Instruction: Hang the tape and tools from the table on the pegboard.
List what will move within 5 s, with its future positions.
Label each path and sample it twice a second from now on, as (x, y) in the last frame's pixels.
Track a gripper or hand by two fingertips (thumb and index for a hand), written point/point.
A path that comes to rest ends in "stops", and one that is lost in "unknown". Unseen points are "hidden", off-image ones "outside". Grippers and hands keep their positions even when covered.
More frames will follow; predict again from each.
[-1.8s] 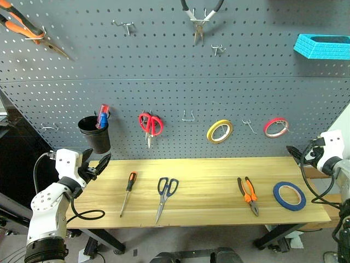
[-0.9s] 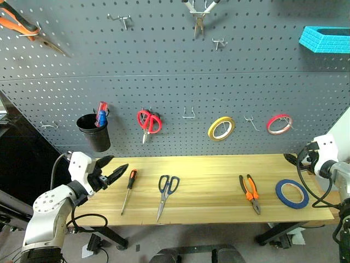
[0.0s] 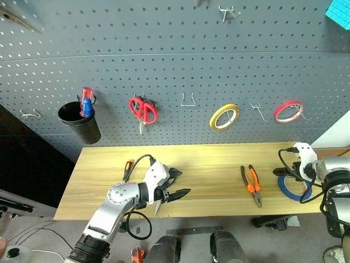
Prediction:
blue tape roll: (295, 186) (296, 181) (295, 180) (297, 171) (273, 117) (246, 111) (240, 113) (237, 114) (246, 113) (247, 110) (249, 110)
orange and black pliers: (252, 185) (253, 181) (254, 182) (250, 179) (237, 172) (235, 173) (238, 175) (239, 176) (245, 175) (246, 173) (220, 133)
blue-handled scissors: (164, 188) (164, 183) (163, 183) (160, 186) (152, 190) (151, 192) (153, 191) (155, 189) (157, 184) stops
orange and black screwdriver: (125, 180) (124, 176) (124, 175) (120, 179) (110, 186) (110, 189) (113, 189) (115, 188) (118, 182) (116, 180) (117, 179)
left gripper: (182, 173)/(191, 190) (186, 181)/(195, 198) (182, 171)/(192, 189) (194, 153)/(203, 170) (194, 137)/(205, 153) (183, 134)/(196, 149) (179, 138)/(192, 153) (178, 151)/(189, 166) (174, 171)/(184, 188) (172, 174)/(182, 191) (161, 156)/(174, 172)
right gripper: (273, 172)/(292, 164) (273, 178)/(289, 170) (278, 177)/(287, 172) (282, 175)/(289, 172) (257, 129)/(265, 124) (233, 124)/(240, 118) (234, 142)/(246, 133) (239, 164)/(257, 154) (237, 177)/(254, 170) (239, 176)/(250, 172) (213, 140)/(225, 133)
human hand: (3, 239)/(1, 256) (30, 236)/(12, 255) outside outside outside outside outside outside outside outside outside

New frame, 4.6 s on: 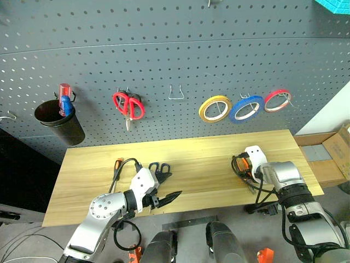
blue tape roll: (246, 109) (250, 110) (255, 112) (257, 113) (257, 113) stops
orange and black pliers: (246, 173) (213, 123) (181, 74) (165, 51) (174, 67) (182, 79) (183, 80) (185, 82) stops
blue-handled scissors: (156, 182) (159, 182) (161, 181) (162, 180) (162, 180) (162, 180) (162, 180) (161, 180) (161, 180) (162, 179) (164, 153)
left gripper: (172, 174)/(182, 191) (158, 152)/(172, 167) (143, 131)/(162, 142) (135, 120)/(156, 129) (133, 120)/(155, 129) (132, 120)/(154, 129) (139, 145)/(157, 151) (145, 169)/(160, 173) (153, 189)/(166, 192) (156, 187)/(162, 189) (160, 161)/(165, 162)
right gripper: (240, 175)/(249, 173) (206, 132)/(219, 123) (172, 88)/(189, 74) (157, 65)/(175, 48) (167, 80)/(184, 66) (172, 90)/(191, 80) (175, 121)/(192, 107) (179, 152)/(192, 134) (181, 176)/(192, 155) (182, 176)/(193, 155) (180, 162)/(190, 138)

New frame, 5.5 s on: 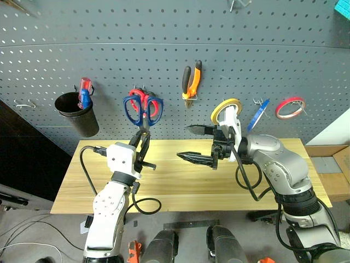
blue tape roll: (258, 115) (259, 117) (257, 120) (252, 119) (253, 117) (256, 114) (255, 112) (258, 113) (262, 120) (259, 124) (248, 125)
orange and black pliers: (191, 85) (194, 87) (194, 89) (189, 90) (188, 88) (190, 84) (186, 81) (190, 82) (195, 89) (195, 95) (188, 102)
blue-handled scissors: (143, 121) (149, 121) (147, 123) (141, 117) (141, 113) (142, 109) (138, 108) (140, 108) (149, 112) (151, 117) (145, 122)
orange and black screwdriver: hidden hidden hidden (122, 179) (122, 177) (122, 174) (119, 175) (120, 150) (71, 88) (54, 45) (66, 65)
left gripper: (141, 130)/(149, 132) (148, 131)/(154, 133) (143, 133)/(149, 134) (125, 146)/(142, 148) (108, 154)/(129, 155) (108, 164)/(129, 165) (115, 173)/(126, 174) (118, 151)/(125, 151) (71, 93)/(80, 93) (52, 53)/(65, 53) (65, 73)/(75, 72)
right gripper: (177, 154)/(185, 128) (175, 152)/(182, 125) (174, 156)/(182, 128) (172, 147)/(183, 120) (168, 155)/(179, 129) (165, 164)/(175, 139) (164, 166)/(174, 141) (160, 160)/(168, 132) (144, 121)/(158, 96) (139, 102)/(157, 77) (144, 103)/(163, 79)

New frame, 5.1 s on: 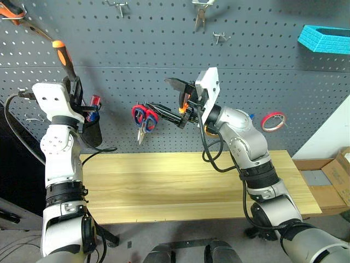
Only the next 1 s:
orange and black screwdriver: (69, 69) (66, 94) (86, 111)
left gripper: (67, 77)/(78, 76) (56, 90)/(71, 91) (63, 83)/(97, 90)
right gripper: (145, 103)/(165, 79) (139, 112)/(156, 87) (149, 131)/(164, 102)

